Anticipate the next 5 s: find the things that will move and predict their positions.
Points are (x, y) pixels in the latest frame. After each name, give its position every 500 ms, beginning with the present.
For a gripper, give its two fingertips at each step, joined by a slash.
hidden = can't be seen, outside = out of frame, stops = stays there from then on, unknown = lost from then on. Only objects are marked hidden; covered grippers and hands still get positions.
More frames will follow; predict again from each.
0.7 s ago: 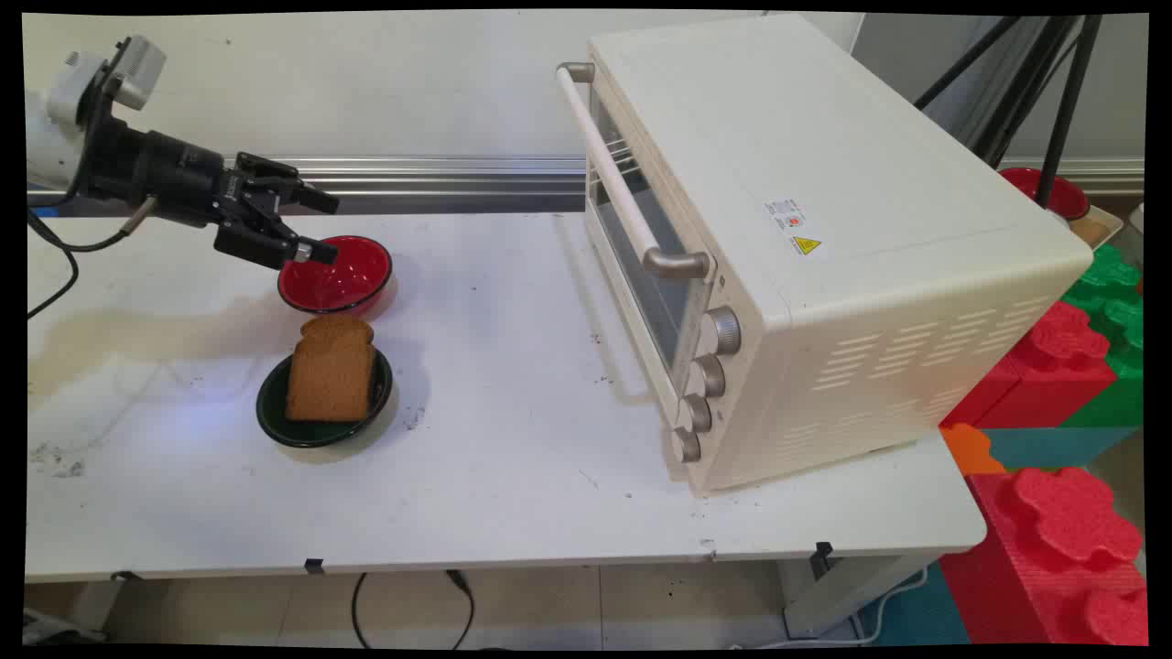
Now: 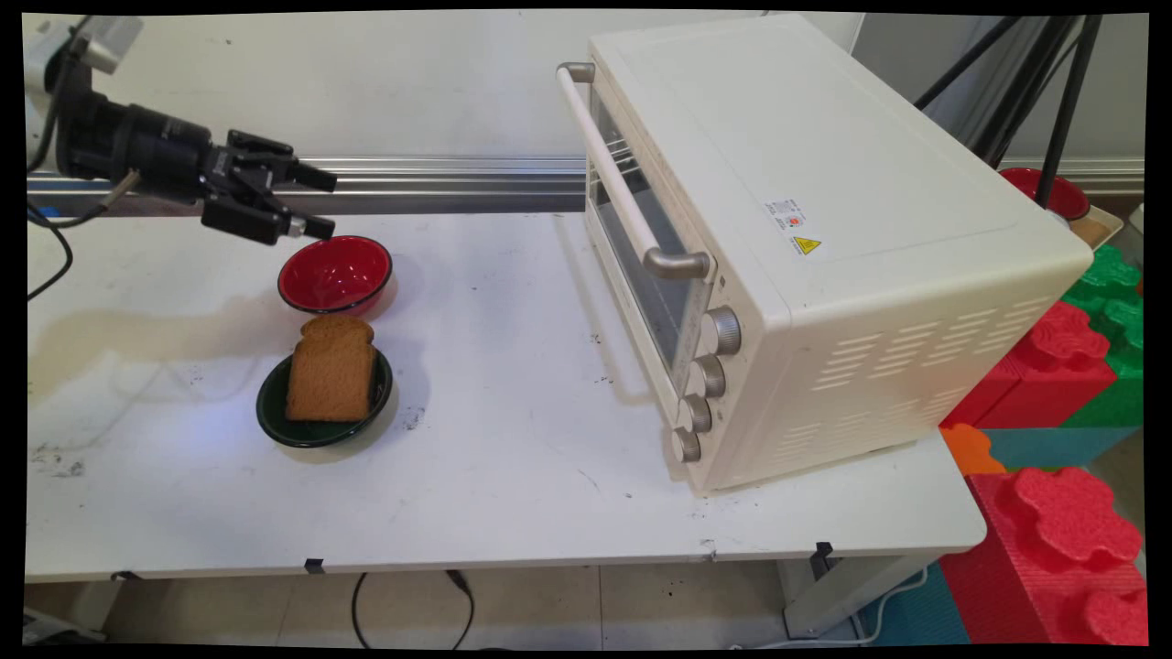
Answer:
toaster oven glass door: (634, 234) (634, 234) (634, 234) (634, 234) (634, 234) (634, 234) (634, 234) (634, 234) (627, 236) (612, 241) (592, 251)
black robot gripper: (331, 229)/(335, 183) (359, 179)/(360, 134) (400, 142)/(398, 98) (464, 126)/(456, 82) (528, 119)/(514, 78) (567, 116)/(557, 87) (588, 117)/(584, 104) (603, 126)/(598, 121) (601, 139)/(596, 138) (575, 158)/(572, 155) (544, 185)/(544, 180)

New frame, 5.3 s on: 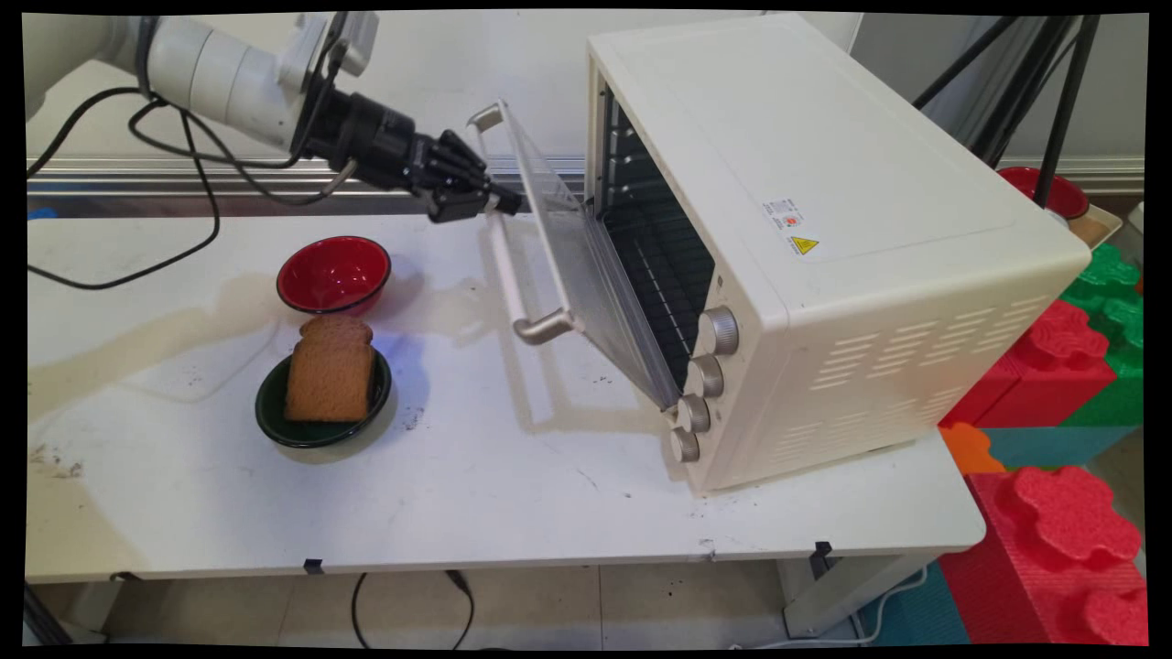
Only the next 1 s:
toaster oven glass door: (579, 258) (556, 275) (541, 298)
black robot gripper: (524, 205)/(524, 201) (486, 246)/(484, 241) (455, 282)/(455, 276)

